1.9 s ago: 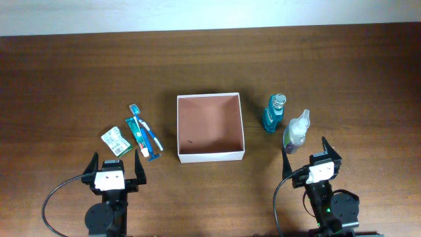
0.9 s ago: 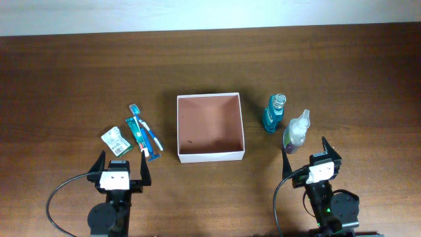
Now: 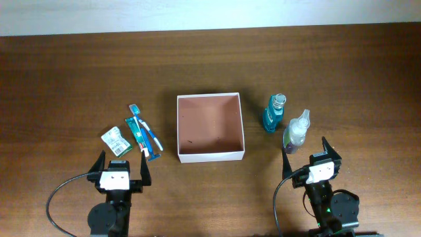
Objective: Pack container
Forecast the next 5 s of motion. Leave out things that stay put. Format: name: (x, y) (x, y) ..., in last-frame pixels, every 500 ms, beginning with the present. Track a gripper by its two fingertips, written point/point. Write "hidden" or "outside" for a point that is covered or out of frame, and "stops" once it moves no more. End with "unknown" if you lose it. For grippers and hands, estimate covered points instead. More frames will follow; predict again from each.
robot's left gripper: (106, 151)/(143, 151) (136, 147)/(169, 162) (176, 165)/(195, 200) (181, 183)/(195, 223) (143, 139)/(174, 173) (121, 122)/(155, 140) (96, 144)/(129, 137) (108, 123)/(138, 113) (124, 131)/(141, 124) (133, 138)/(147, 132) (137, 147)/(149, 142)

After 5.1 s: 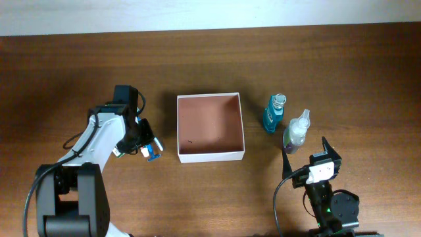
teal toothpaste tube: (137, 136) (137, 136) (137, 136) (137, 136) (137, 137) (136, 137) (136, 138) (132, 130) (157, 114) (182, 119) (191, 120)
robot's left gripper: (138, 147)/(149, 142) (134, 144)/(144, 138) (134, 143)/(144, 137) (135, 142)/(142, 138) (133, 141)/(141, 137) (135, 144)/(142, 140) (137, 143)/(140, 141) (134, 134)/(136, 134) (160, 117)/(162, 116) (182, 122)/(184, 122) (193, 122)/(194, 122)

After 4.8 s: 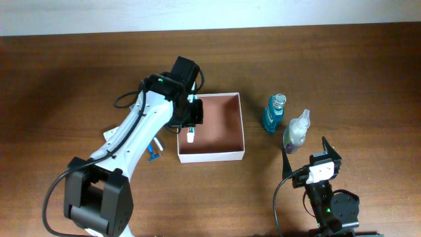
teal toothpaste tube: (191, 120) (191, 119) (191, 122) (189, 122) (189, 121) (194, 123) (194, 125) (192, 128) (189, 130) stops
robot's left gripper: (193, 122)/(194, 122) (192, 120)/(194, 120) (191, 124)/(193, 124) (189, 125)/(191, 125) (188, 122)/(190, 122) (192, 124)/(194, 124) (195, 125)/(197, 126) (191, 130)/(192, 130) (188, 130)/(194, 130) (186, 114)/(191, 113) (151, 120)/(151, 120)

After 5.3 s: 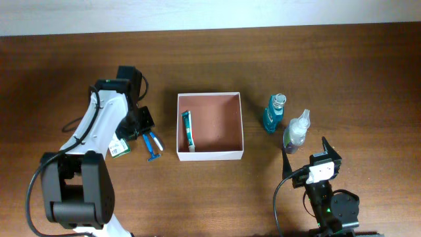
blue disposable razor: (149, 145) (149, 145) (149, 145) (148, 145) (145, 139) (148, 130) (182, 122) (191, 124) (191, 129) (191, 132) (186, 135)
robot's left gripper: (138, 137)/(146, 134) (143, 146)/(152, 142) (145, 149)/(153, 145) (145, 149)/(153, 146) (149, 150)/(149, 149) (147, 129)/(149, 129) (185, 120)/(186, 120) (191, 124)/(192, 124) (192, 130)/(193, 130) stops

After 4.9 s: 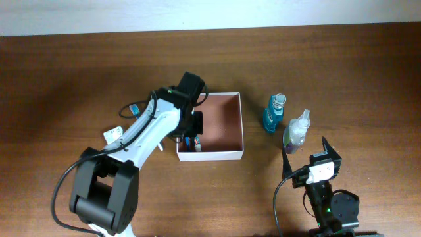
blue and white toothbrush: (145, 126) (145, 126) (145, 126) (145, 126) (145, 126) (145, 127) (143, 126) (147, 123) (174, 122) (187, 123) (188, 123)
robot's left gripper: (188, 132)/(193, 132) (188, 111)/(193, 111) (158, 107)/(163, 106) (145, 127)/(151, 124) (143, 131)/(149, 127) (143, 134)/(151, 128) (147, 132)/(148, 132) (144, 122)/(145, 122) (178, 121)/(178, 121) (189, 121)/(189, 121) (189, 123)/(190, 122)

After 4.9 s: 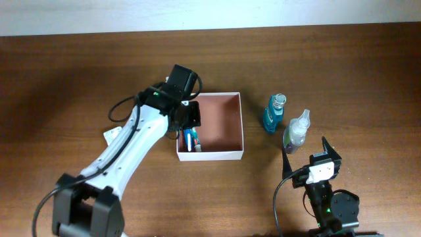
robot's left gripper: (189, 121)/(190, 121) (189, 124)/(190, 124) (190, 124)/(191, 124) (190, 123)/(191, 123) (190, 127)/(191, 127) (188, 130)/(194, 129) (186, 118)/(192, 117) (131, 125)/(140, 123) (109, 137)/(118, 133) (104, 153)/(120, 140) (104, 148)/(120, 134)

